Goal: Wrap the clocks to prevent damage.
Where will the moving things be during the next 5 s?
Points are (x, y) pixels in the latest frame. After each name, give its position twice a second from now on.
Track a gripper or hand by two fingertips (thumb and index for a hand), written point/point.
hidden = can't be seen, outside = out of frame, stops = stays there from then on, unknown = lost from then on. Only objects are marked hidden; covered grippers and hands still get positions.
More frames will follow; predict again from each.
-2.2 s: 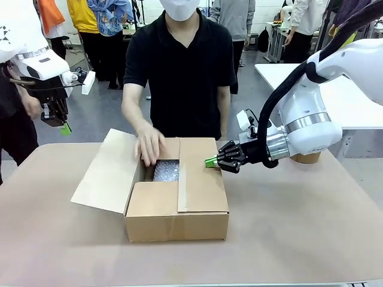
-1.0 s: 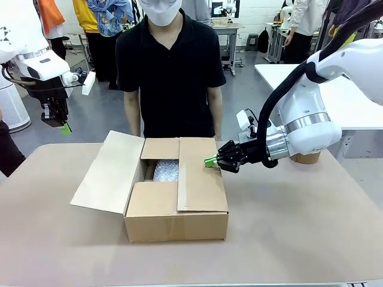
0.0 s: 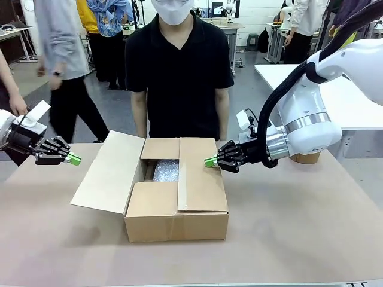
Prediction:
brown cardboard box: (164, 187) (164, 187) (164, 185) (170, 185) (177, 187) (177, 188) stops
roll of brown tape: (305, 151) (305, 151) (305, 151) (305, 151) (305, 151) (305, 151) (305, 151) (305, 151) hidden (193, 114) (186, 132)
hand on the left: outside outside outside outside outside outside outside outside (186, 110)/(184, 117) (187, 99)/(186, 107) (179, 113)/(177, 120)
hand on the right: outside outside outside outside outside outside outside (288, 138)/(297, 143) (247, 121)/(254, 129) (197, 102)/(196, 108) (188, 115)/(193, 126)
robot's left gripper: (79, 163)/(79, 163) (83, 164)/(83, 163) (105, 166)/(105, 166) (117, 154)/(117, 153) (145, 161)/(145, 161) (146, 166)/(146, 166) stops

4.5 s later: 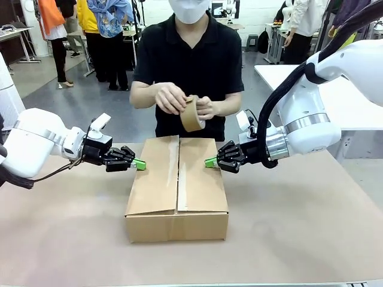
roll of brown tape: (193, 114) (186, 132) (182, 145) (182, 146) (182, 147) (180, 149) (177, 152) (176, 149) (177, 140) (178, 130) (178, 127)
hand on the left: (187, 99)/(186, 107) (179, 113)/(177, 120) (172, 136)/(171, 142) (171, 173)/(169, 181) (171, 202)/(170, 209) (175, 208)/(174, 217) (181, 212)/(181, 222) (187, 207)/(185, 220) (190, 205)/(185, 221) (193, 202)/(184, 223) (195, 201)/(184, 225)
hand on the right: (197, 102)/(196, 108) (188, 115)/(193, 126) (179, 124)/(190, 138) (179, 134)/(191, 145) (183, 139)/(192, 148) (181, 145)/(190, 151) (178, 149)/(188, 152) (175, 143)/(185, 147) (176, 129)/(184, 135) (176, 115)/(183, 124) (176, 111)/(183, 120)

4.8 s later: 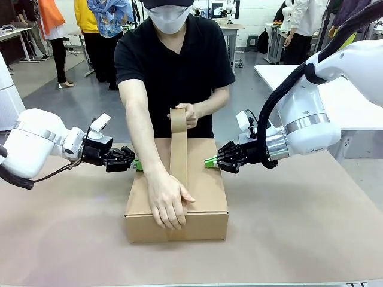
roll of brown tape: (178, 124) (179, 130) (179, 135) (179, 139) (180, 138) (192, 133) (219, 134) (249, 140) (280, 146) (292, 148) (292, 148)
hand on the left: (195, 201)/(184, 224) (195, 201)/(184, 226) (196, 202)/(184, 229) (191, 167)/(185, 187) (184, 142)/(185, 151) (182, 141)/(184, 145) (174, 141)/(175, 146) (161, 142)/(161, 148) (149, 143)/(146, 149) (142, 142)/(138, 148) (148, 135)/(144, 139)
hand on the right: (176, 107)/(183, 117) (177, 117)/(184, 125) (178, 128)/(186, 134) (179, 133)/(187, 138) (178, 133)/(187, 138) (188, 124)/(197, 131) (199, 123)/(207, 130) (206, 130)/(212, 137) (213, 137)/(217, 145) (218, 141)/(221, 148) (210, 131)/(215, 136)
robot's left gripper: (145, 167)/(146, 167) (145, 167)/(146, 167) (145, 167)/(146, 167) (145, 167)/(146, 167) (145, 167)/(146, 167) (145, 167)/(146, 167) (145, 167)/(146, 167) (145, 167)/(146, 167) (132, 153)/(132, 153) (87, 128)/(87, 128) (75, 123)/(75, 123)
robot's right gripper: (206, 164)/(206, 164) (206, 164)/(206, 164) (206, 164)/(206, 164) (206, 164)/(206, 164) (206, 164)/(206, 164) (206, 164)/(206, 164) (206, 164)/(206, 164) (206, 164)/(206, 164) (218, 155)/(218, 155) (257, 121)/(257, 121) (267, 117)/(267, 117)

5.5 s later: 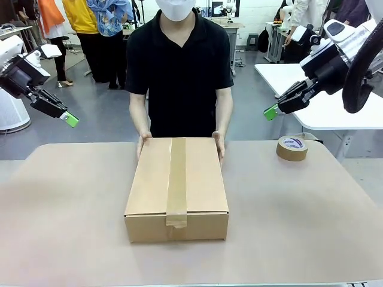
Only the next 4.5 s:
brown cardboard box: (177, 190) (179, 168) (206, 138) (251, 109) (290, 93) (310, 90) (321, 93) (331, 95) (335, 96) (335, 96)
hand on the left: (150, 137)/(139, 157) (154, 122)/(144, 138) (172, 103)/(167, 119) (214, 88)/(217, 103) (259, 84)/(269, 95) (283, 88)/(295, 96) (296, 95)/(308, 102) (309, 103)/(321, 108) (314, 106)/(326, 110) (314, 106)/(326, 110)
hand on the right: (214, 136)/(222, 157) (211, 123)/(219, 139) (220, 103)/(227, 115) (237, 83)/(246, 87) (257, 74)/(263, 77) (272, 74)/(276, 80) (283, 77)/(289, 83) (294, 81)/(302, 86) (298, 82)/(307, 87) (299, 82)/(307, 87)
robot's left gripper: (77, 125)/(77, 125) (74, 124)/(77, 122) (72, 123)/(75, 120) (67, 121)/(74, 115) (66, 120)/(73, 114) (64, 110)/(72, 104) (52, 106)/(63, 99) stops
robot's right gripper: (266, 117)/(266, 117) (268, 114)/(267, 119) (270, 115)/(269, 121) (273, 111)/(272, 123) (273, 111)/(273, 123) (276, 104)/(275, 115) (294, 96)/(296, 106) stops

